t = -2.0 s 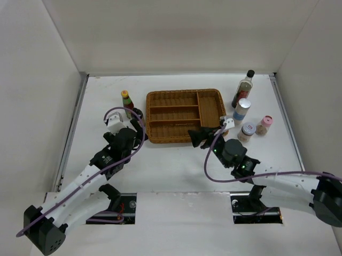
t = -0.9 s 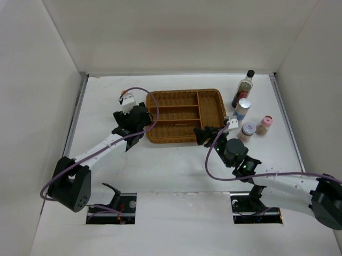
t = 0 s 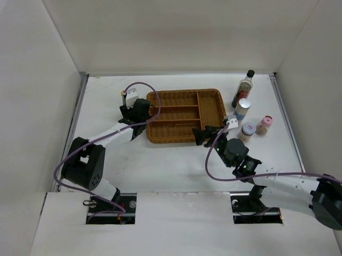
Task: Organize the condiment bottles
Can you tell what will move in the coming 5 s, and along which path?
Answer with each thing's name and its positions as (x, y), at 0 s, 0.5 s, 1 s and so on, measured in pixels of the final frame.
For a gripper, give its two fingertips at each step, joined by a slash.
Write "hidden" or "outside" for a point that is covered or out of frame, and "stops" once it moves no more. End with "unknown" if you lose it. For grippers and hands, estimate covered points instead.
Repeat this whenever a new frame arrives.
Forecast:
small black-capped bottle: hidden (154, 102) hidden hidden hidden (160, 98) (160, 98) (160, 98) (160, 98) (160, 98) hidden
yellow-capped sauce bottle: (128, 105) (128, 105) (128, 105) (128, 105) (128, 105) (128, 105) (128, 105) (128, 105) (130, 102) (147, 79) (178, 75)
robot's left gripper: (131, 116)/(141, 113) (137, 99)/(149, 96) (153, 89)/(164, 87) (154, 96)/(166, 95) (142, 84)/(160, 79) (116, 96)/(129, 89) (120, 99)/(129, 95) (120, 96)/(127, 93) (122, 95)/(128, 93) (136, 53)/(143, 51) (176, 57)/(183, 57)
robot's right gripper: (193, 128)/(205, 126) (192, 128)/(205, 125) (192, 128)/(205, 125) (193, 127)/(206, 125) (192, 127)/(206, 125) (192, 128)/(206, 125) (191, 129)/(205, 127) (191, 129)/(205, 127) (191, 129)/(205, 127) (191, 129)/(205, 126) (214, 121)/(219, 121)

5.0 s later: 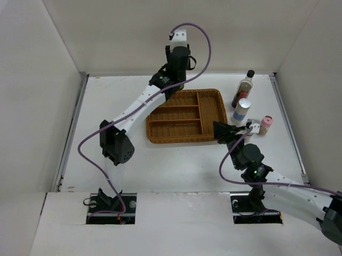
yellow-capped sauce bottle: (180, 76) (189, 87) (189, 93) stops
tall clear bottle with red label: (243, 90) (243, 90) (243, 90) (243, 90) (243, 90) (243, 90) (243, 90) (243, 90) (243, 89) (242, 82) (231, 74)
robot's left gripper: (176, 57)/(183, 57) (188, 70)/(195, 71) (187, 81)/(193, 81) (181, 83)/(198, 82) (161, 71)/(183, 67) (113, 136)/(129, 126) (118, 142)/(134, 132) (122, 143)/(137, 133) (124, 143)/(139, 133) stops
robot's right gripper: (214, 121)/(219, 121) (219, 120)/(228, 122) (219, 119)/(229, 122) (218, 120)/(230, 123) (221, 121)/(224, 122) (209, 113)/(222, 115) (239, 86)/(256, 94) (239, 80)/(255, 85) (247, 72)/(253, 74) (250, 66)/(256, 67) (235, 50)/(242, 51)

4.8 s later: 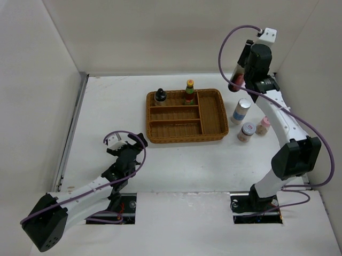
tall clear bottle with red label: (240, 69) (215, 82) (212, 86) (211, 90) stops
short jar with white lid: (246, 132) (246, 132) (246, 132) (246, 132) (246, 132) (246, 132) (246, 132) hidden hidden (160, 111) (159, 112)
robot's right gripper: (245, 51)/(252, 53) (217, 59)/(224, 59) (214, 61)/(220, 62) (208, 70)/(218, 71) (214, 69)/(230, 71) (242, 115)/(257, 125) (246, 123)/(262, 133) (244, 126)/(255, 133) (219, 113)/(232, 116) (155, 109)/(167, 107) (153, 106)/(164, 104)

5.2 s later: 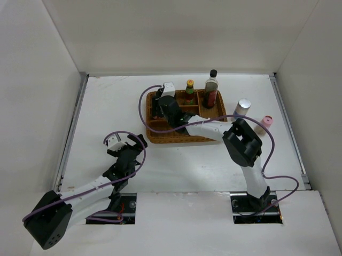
silver-lidded shaker with blue label: (241, 111) (241, 111) (241, 111) (241, 111) (241, 111) (240, 109) (185, 99) (173, 108) stops
robot's right gripper: (153, 106)/(165, 104) (152, 111)/(165, 109) (162, 104)/(179, 102) (241, 93)/(259, 101) (238, 100)/(254, 106) (240, 100)/(252, 103) (186, 89)/(199, 89) (169, 102)/(181, 100) (165, 103)/(181, 100) (243, 98)/(261, 107) (261, 114)/(276, 125)

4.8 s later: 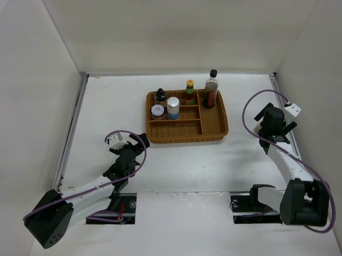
pink-capped spice jar: (264, 125) (264, 125) (250, 116) (198, 104) (188, 110) (187, 114) (187, 114) (187, 114) (190, 106) (191, 105) (190, 110)
robot's right gripper: (265, 115)/(280, 127) (259, 113)/(272, 123) (251, 107)/(259, 112) (198, 94)/(207, 96) (185, 100)/(195, 101) (185, 107)/(198, 108) (181, 114)/(196, 113) (183, 117)/(195, 116) (189, 113)/(198, 112) stops

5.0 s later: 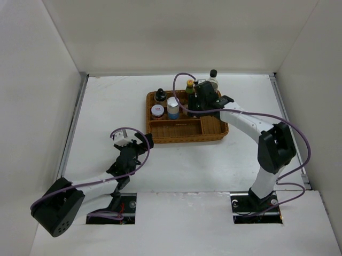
robot's right gripper: (189, 114)/(198, 113) (191, 113)/(200, 112) (190, 116)/(199, 115) (188, 111)/(200, 110) (186, 110)/(203, 109) (190, 115)/(205, 114) (190, 113)/(202, 113) (192, 109)/(202, 109) (192, 110)/(201, 108) (188, 112)/(197, 111) (187, 110)/(200, 108)

